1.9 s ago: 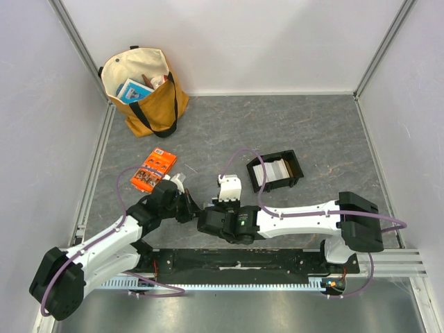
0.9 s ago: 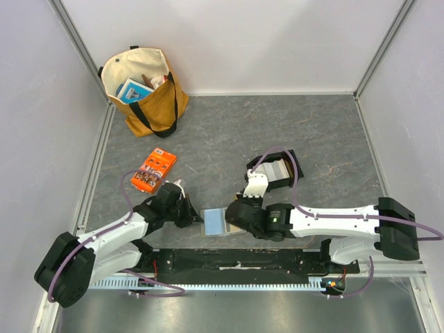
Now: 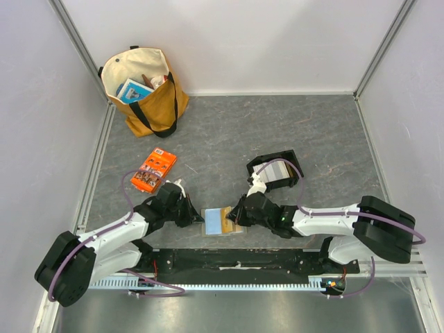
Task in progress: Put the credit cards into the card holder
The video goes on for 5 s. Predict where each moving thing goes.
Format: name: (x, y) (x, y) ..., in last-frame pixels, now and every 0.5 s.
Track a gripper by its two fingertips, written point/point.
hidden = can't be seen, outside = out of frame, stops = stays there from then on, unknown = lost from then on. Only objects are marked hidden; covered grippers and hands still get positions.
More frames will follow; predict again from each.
gold credit card: (227, 220) (228, 220) (230, 218) (227, 218) (228, 221) (226, 219) (225, 218) (224, 219) (224, 220) (220, 220) (217, 221)
robot's right gripper: (227, 216)/(227, 216) (228, 216)/(228, 216) (231, 214)/(231, 214) (228, 215)/(228, 215) (228, 217)/(228, 217) (228, 214)/(228, 214) (226, 216)/(226, 216) (226, 218)/(226, 218) (225, 217)/(226, 217) (224, 215)/(231, 216) (216, 218)/(223, 219)

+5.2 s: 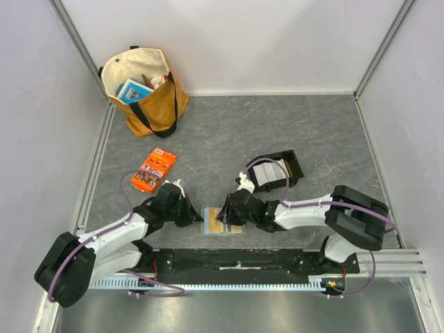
robot's right gripper: (217, 218)/(223, 219) (219, 220)/(220, 220) (219, 211)/(227, 211) (219, 208)/(233, 205) (260, 163)/(277, 165) (270, 165)/(288, 166) (271, 167)/(288, 168) (274, 166)/(287, 168) (274, 166)/(284, 168) (277, 166)/(282, 167) (280, 166)/(281, 166)

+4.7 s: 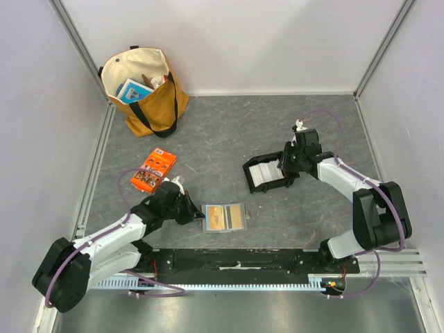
gold credit card: (284, 169) (284, 168) (284, 167) hidden hidden hidden (294, 165) hidden hidden hidden (289, 164)
black bin of cards: (271, 171) (271, 171) (271, 171) (273, 171) (282, 169) (283, 169) (281, 169) (281, 169) stops
robot's right gripper: (278, 166)/(282, 167) (282, 164)/(282, 164) (285, 166)/(285, 166) (282, 169)/(289, 170) (287, 164)/(299, 165) (281, 164)/(296, 164) (285, 162)/(292, 162) (284, 161)/(293, 162) (281, 162)/(294, 162) (285, 161)/(290, 161) (286, 161)/(287, 161)

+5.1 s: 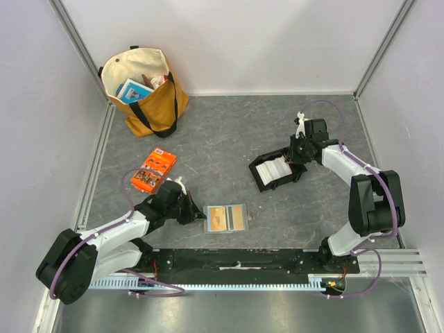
gold credit card: (289, 164) (293, 163) (291, 164) (288, 162) (286, 159) (283, 156) hidden hidden hidden hidden hidden
robot's right gripper: (286, 160)/(287, 160) (293, 158)/(293, 158) (290, 162)/(290, 162) (294, 164)/(296, 164) (294, 157)/(294, 157) (290, 150)/(290, 150) (271, 179)/(271, 179) (262, 208)/(262, 208) (262, 211)/(262, 211) (261, 211)/(261, 211) (244, 208)/(244, 208)

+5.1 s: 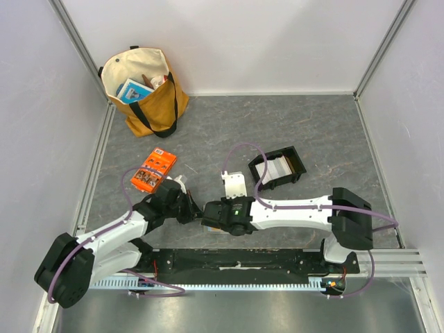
robot's right gripper: (240, 208)/(240, 208) (229, 207)/(229, 207) (219, 208)/(219, 208) (214, 206)/(214, 206) (214, 208)/(214, 208) (214, 208)/(214, 208) (212, 207)/(212, 207) (211, 205)/(211, 205) (211, 207)/(211, 207) (218, 207)/(218, 207) (231, 206)/(231, 206)

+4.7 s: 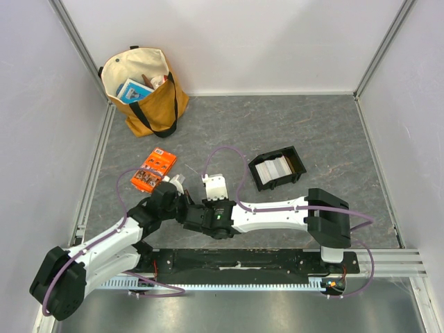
gold credit card: hidden hidden hidden (241, 214) (231, 214) (216, 212) (214, 208) (233, 214) (230, 215) (229, 218) (228, 220)
robot's right gripper: (221, 207)/(221, 207) (238, 205)/(238, 205) (241, 206)/(241, 206) (242, 209)/(242, 209) (232, 209)/(232, 209) (215, 211)/(215, 211) (213, 200)/(213, 200) (237, 214)/(237, 214) (231, 216)/(231, 216) stops

